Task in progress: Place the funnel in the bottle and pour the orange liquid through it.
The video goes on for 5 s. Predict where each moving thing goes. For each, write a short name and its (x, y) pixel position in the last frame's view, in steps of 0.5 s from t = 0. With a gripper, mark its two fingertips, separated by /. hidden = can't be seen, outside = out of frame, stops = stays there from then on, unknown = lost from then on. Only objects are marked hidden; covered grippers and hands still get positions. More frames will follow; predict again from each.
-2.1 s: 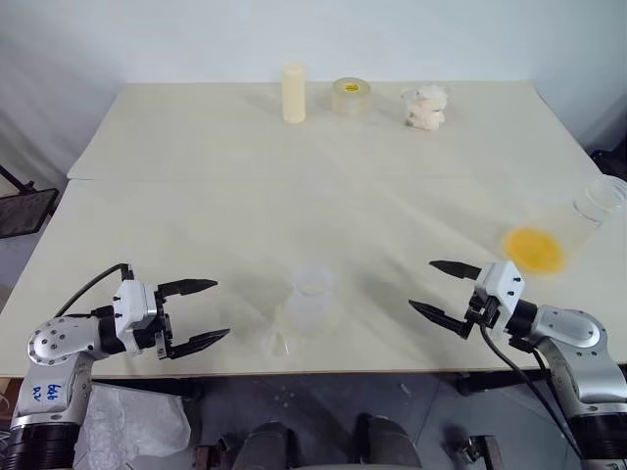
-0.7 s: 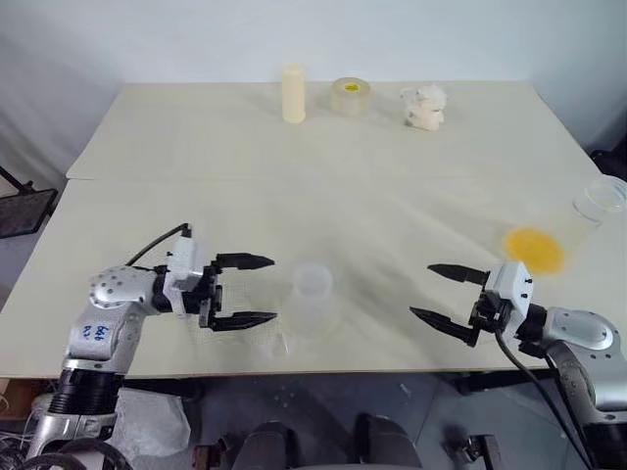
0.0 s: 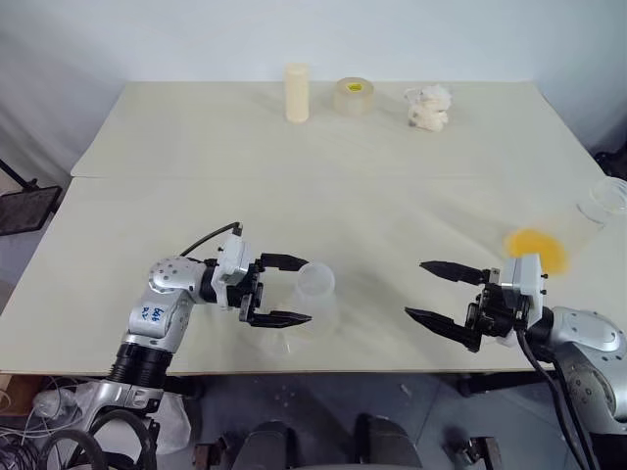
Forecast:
frosted plastic conical bottle: (312, 302) (319, 289) (342, 235) (369, 221) (380, 220) (377, 219) stops
clear funnel: (279, 335) (279, 335) (280, 333) (282, 331) (282, 331) (282, 331) (282, 331) (282, 331) (277, 323) (270, 313) (264, 303)
left gripper: (310, 262)/(312, 318) (319, 257)/(326, 292) (345, 208)/(350, 238) (377, 196)/(384, 222) (367, 201)/(374, 229) (313, 213)/(319, 248) (259, 224)/(265, 266) (226, 277)/(232, 324) (245, 279)/(249, 314) (260, 285)/(262, 306) (275, 292)/(275, 299)
right gripper: (419, 264)/(405, 308) (418, 259)/(404, 304) (427, 255)/(408, 297) (434, 254)/(411, 295) (435, 255)/(412, 297) (434, 252)/(412, 294) (434, 249)/(412, 292) (429, 244)/(410, 287) (426, 247)/(409, 291) (427, 250)/(410, 293) (429, 254)/(411, 296)

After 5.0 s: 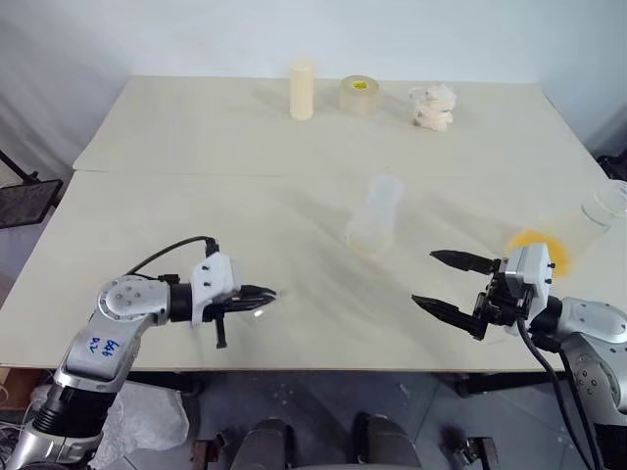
clear funnel: (264, 303) (300, 218) (355, 132) (368, 124) (373, 147) (377, 164) (380, 169) (386, 176) stops
left gripper: (275, 292)/(275, 299) (309, 206)/(310, 211) (359, 118)/(361, 122) (373, 118)/(373, 121) (375, 143)/(376, 146) (381, 159)/(383, 162) (388, 161)/(389, 164) (351, 163)/(355, 182) (296, 179)/(299, 214) (269, 200)/(272, 245) (269, 211)/(273, 258)
right gripper: (429, 254)/(411, 296) (434, 240)/(412, 282) (439, 223)/(412, 264) (443, 227)/(414, 265) (450, 217)/(419, 258) (450, 220)/(418, 259) (451, 224)/(417, 261) (503, 232)/(458, 259) (568, 243)/(508, 256) (610, 239)/(551, 244) (625, 215)/(576, 218)

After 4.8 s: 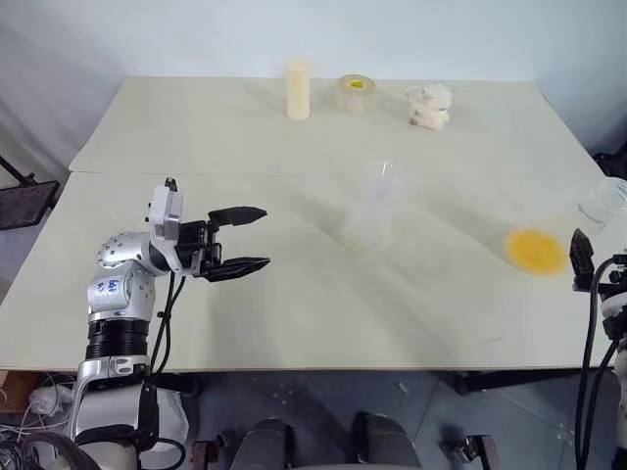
tall clear carafe: (566, 228) (566, 228) (588, 212) (609, 227) (616, 239) stops
orange liquid: (536, 251) (536, 251) (564, 230) (595, 240) (605, 250) stops
left gripper: (267, 212)/(270, 259) (271, 209)/(277, 257) (269, 209)/(276, 258) (269, 209)/(279, 257) (271, 216)/(283, 264) (282, 216)/(293, 265) (295, 223)/(304, 272) (302, 228)/(311, 277) (284, 232)/(293, 280) stops
right gripper: (625, 225)/(577, 228) (625, 200)/(575, 202) (625, 183)/(596, 184) (597, 209)/(582, 208) (577, 241)/(564, 240) outside outside outside outside outside outside

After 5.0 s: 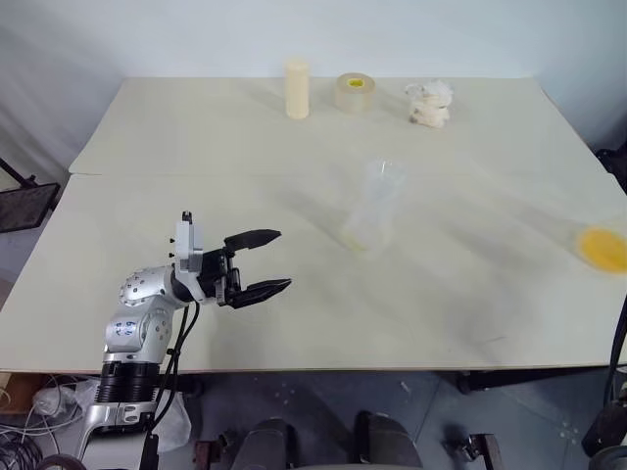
tall clear carafe: (616, 241) (614, 236) (613, 235) (613, 235) (617, 236) (616, 239) (580, 214) (518, 208) (475, 194) (469, 172) (467, 150)
orange liquid: (606, 252) (602, 246) (601, 245) (601, 245) (606, 246) (604, 251) (553, 237) (487, 236) (449, 225) (453, 205) (459, 180)
left gripper: (281, 233)/(291, 280) (281, 233)/(291, 280) (282, 232)/(292, 279) (282, 231)/(293, 279) (282, 231)/(293, 279) (281, 229)/(292, 277) (283, 225)/(293, 272) (286, 219)/(294, 266) (288, 214)/(295, 262) (287, 210)/(294, 256) (289, 199)/(295, 243)
right gripper: outside outside outside outside outside outside (615, 170)/(578, 171) (555, 177)/(520, 181) (505, 159)/(470, 169) (496, 131)/(458, 151) (475, 112)/(438, 145)

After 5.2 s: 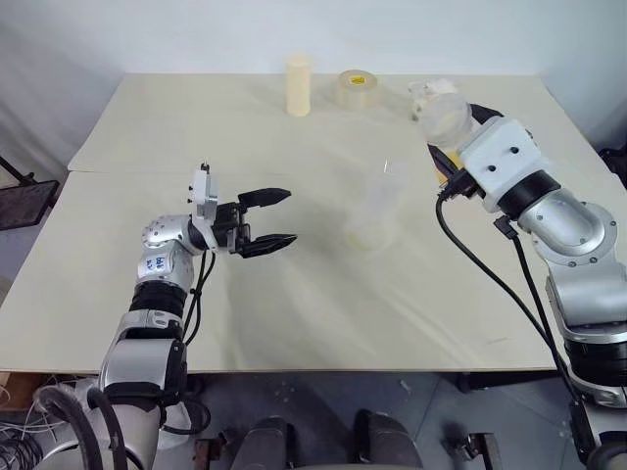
tall clear carafe: (464, 140) (468, 127) (472, 109) (474, 93) (466, 92) (465, 95) (463, 95) (459, 100) (458, 94) (456, 90) (454, 87)
orange liquid: (458, 167) hidden (464, 135) (480, 112) (459, 112) (454, 118) (433, 143) (361, 235) stops
left gripper: (291, 193)/(297, 236) (299, 188)/(304, 231) (303, 185)/(308, 228) stops
right gripper: (462, 105)/(427, 143) (449, 105)/(416, 143) (432, 104)/(410, 143) (429, 101)/(410, 142) (416, 107)/(402, 147) (415, 113)/(401, 150) (413, 115)/(401, 151) (410, 121)/(400, 155) (408, 120)/(399, 154) (404, 121)/(397, 153) (401, 122)/(395, 152)

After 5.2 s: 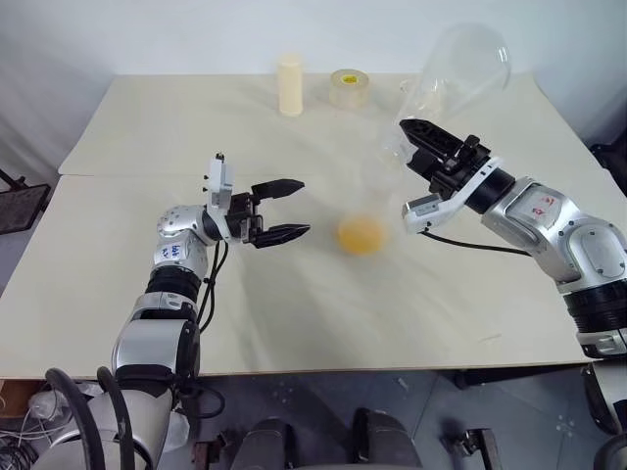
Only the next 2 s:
tall clear carafe: (454, 85) (484, 116) (524, 168) (530, 192) (529, 199)
right gripper: (400, 122)/(394, 152) (471, 93)/(435, 127) (554, 130)/(517, 139) (564, 154)/(525, 157) (562, 162)/(520, 164)

